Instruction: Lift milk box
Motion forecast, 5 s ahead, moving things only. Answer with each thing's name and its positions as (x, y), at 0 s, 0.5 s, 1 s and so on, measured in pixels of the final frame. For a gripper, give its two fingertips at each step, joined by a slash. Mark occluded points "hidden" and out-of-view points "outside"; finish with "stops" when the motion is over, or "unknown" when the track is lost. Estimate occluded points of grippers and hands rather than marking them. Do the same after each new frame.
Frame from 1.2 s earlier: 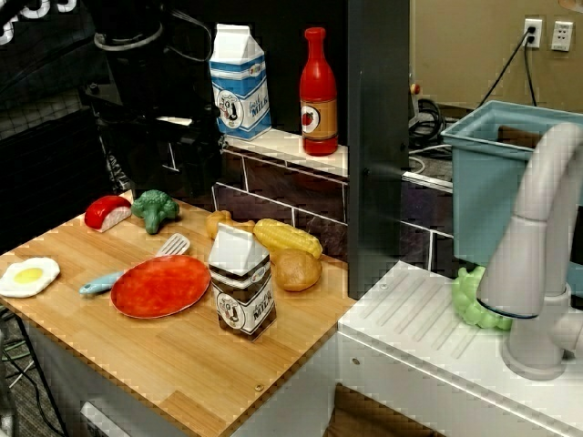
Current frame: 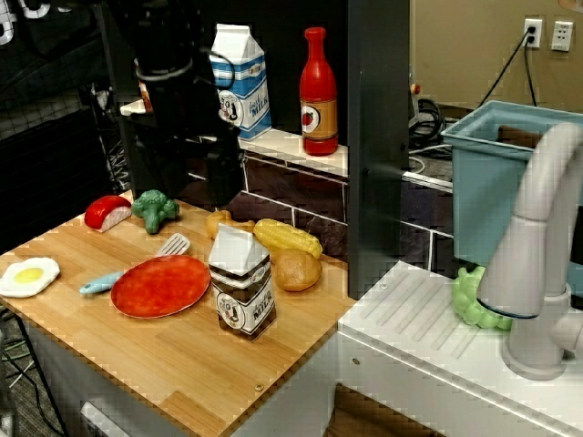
brown and white milk carton: (242, 283) (242, 283) (242, 283) (242, 283) (242, 283) (242, 283) (241, 283) (239, 283) (237, 282) (234, 283) (230, 286)
black robot gripper: (170, 198)/(221, 206) (176, 202)/(226, 210) (182, 207)/(230, 215) (188, 211)/(236, 220) (194, 215)/(242, 225) (200, 220)/(248, 230) (203, 226)/(251, 237) (202, 236)/(249, 248) (200, 245)/(248, 259) (198, 254)/(246, 268) (193, 258)/(240, 272)

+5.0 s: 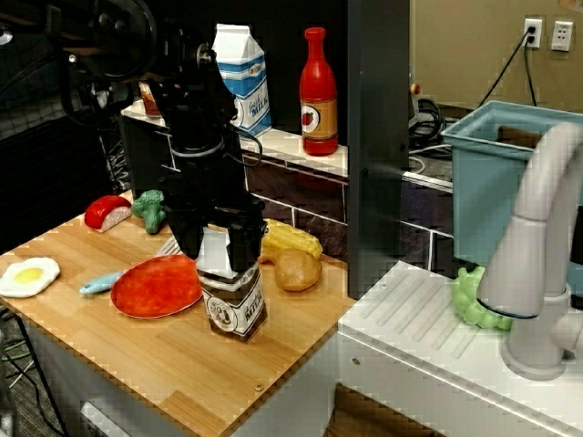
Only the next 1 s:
brown and white milk carton: (230, 286) (280, 171) (240, 47)
black robot gripper: (193, 258)/(240, 272) (230, 142)/(287, 138) outside

